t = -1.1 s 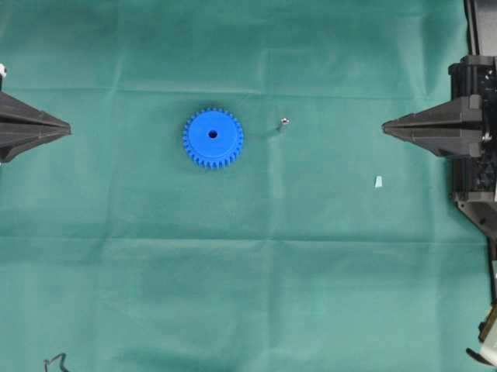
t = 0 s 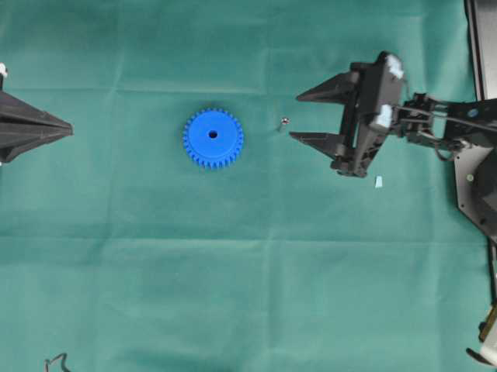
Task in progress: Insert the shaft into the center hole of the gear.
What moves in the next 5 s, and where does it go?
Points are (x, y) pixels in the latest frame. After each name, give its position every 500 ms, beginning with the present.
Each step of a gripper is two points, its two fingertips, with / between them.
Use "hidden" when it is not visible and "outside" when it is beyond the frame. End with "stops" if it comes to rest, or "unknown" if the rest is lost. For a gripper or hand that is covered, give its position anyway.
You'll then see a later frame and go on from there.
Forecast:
small metal shaft: (283, 125) (283, 125) (283, 124) (282, 119) (254, 118) (232, 122) (222, 125) (212, 127) stops
robot's right gripper: (291, 134)/(301, 96) (277, 136)/(288, 104) (279, 123)/(281, 116) (279, 119)/(282, 111) (264, 114)/(266, 106) (212, 124)/(214, 116) (208, 132)/(210, 124) (206, 131)/(208, 124) (209, 123)/(211, 115) stops

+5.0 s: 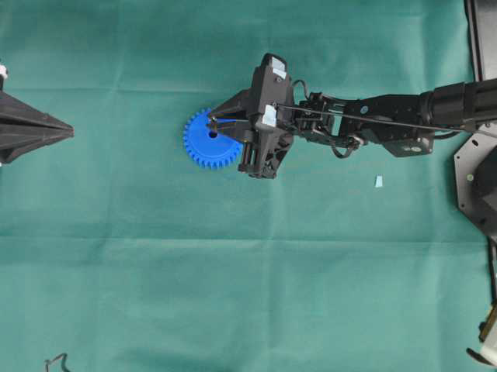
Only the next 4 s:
robot's right gripper: (207, 123)/(209, 116) (204, 128)/(207, 120) (204, 130)/(206, 122) (207, 124)/(209, 116) (210, 127)/(212, 119) (211, 125)/(213, 117) (203, 129)/(206, 121) (205, 130)/(207, 122) (207, 136)/(209, 128)

